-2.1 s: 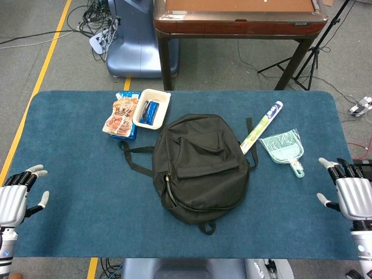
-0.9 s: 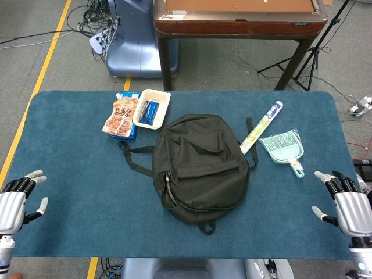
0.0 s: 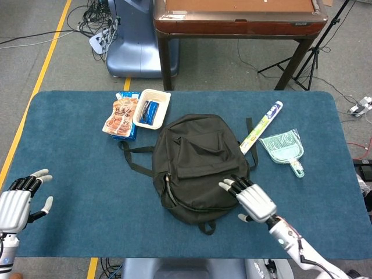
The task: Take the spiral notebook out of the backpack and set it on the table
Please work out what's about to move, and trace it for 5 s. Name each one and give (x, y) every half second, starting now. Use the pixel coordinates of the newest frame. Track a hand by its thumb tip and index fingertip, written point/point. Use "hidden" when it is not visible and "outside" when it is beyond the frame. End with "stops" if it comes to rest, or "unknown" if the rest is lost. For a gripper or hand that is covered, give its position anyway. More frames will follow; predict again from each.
left robot hand: (51, 197)/(52, 177) (47, 199)/(48, 180) (47, 199)/(48, 180) (51, 198)/(52, 178) (68, 193)/(71, 174) (112, 192)/(120, 180) (147, 197)/(156, 187) (169, 193)/(178, 183) (171, 187)/(180, 175) (168, 181)/(177, 171) (178, 183)/(187, 168)
right robot hand: (239, 216)/(219, 184) (212, 212)/(189, 180) (214, 205)/(194, 173) (215, 196)/(198, 174) (205, 180)/(199, 169) (199, 152)/(198, 139) (193, 146)/(191, 133) (190, 143)/(189, 129) stops

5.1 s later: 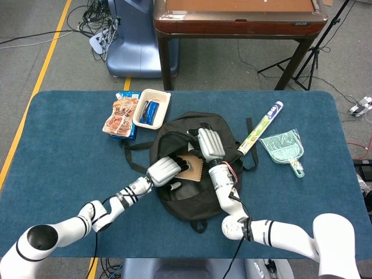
brown spiral notebook: (185, 162) (185, 162) (185, 162) (185, 160) (185, 159) (185, 157) (188, 157) (189, 160) (179, 165) (167, 168) (154, 156)
left robot hand: (180, 184)/(189, 167) (178, 181)/(189, 164) (178, 180)/(190, 163) (179, 178)/(189, 161) (178, 173)/(187, 158) (178, 170)/(187, 157) (183, 168)/(190, 158) (184, 173)/(189, 163) (170, 171)/(174, 162) (155, 164)/(158, 156) (143, 151)/(147, 143)
right robot hand: (189, 144)/(188, 131) (188, 145)/(187, 133) (189, 146)/(187, 134) (189, 146)/(187, 135) (190, 144)/(189, 134) (192, 141)/(191, 131) (196, 137)/(196, 129) (203, 136)/(203, 128) (207, 144)/(206, 135) (211, 159)/(206, 145) (217, 196)/(204, 162)

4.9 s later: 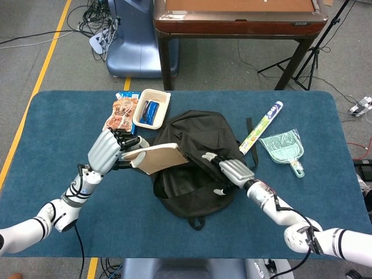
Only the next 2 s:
brown spiral notebook: (156, 159) (145, 147) (157, 152) (163, 148) (159, 141)
left robot hand: (144, 153)/(148, 145) (139, 143)/(142, 136) (152, 137)/(155, 131) (158, 131)/(161, 116) (150, 124)/(153, 98)
right robot hand: (214, 191)/(203, 156) (226, 217)/(208, 183) (241, 208)/(227, 168) (252, 197)/(244, 153) (255, 194)/(248, 150)

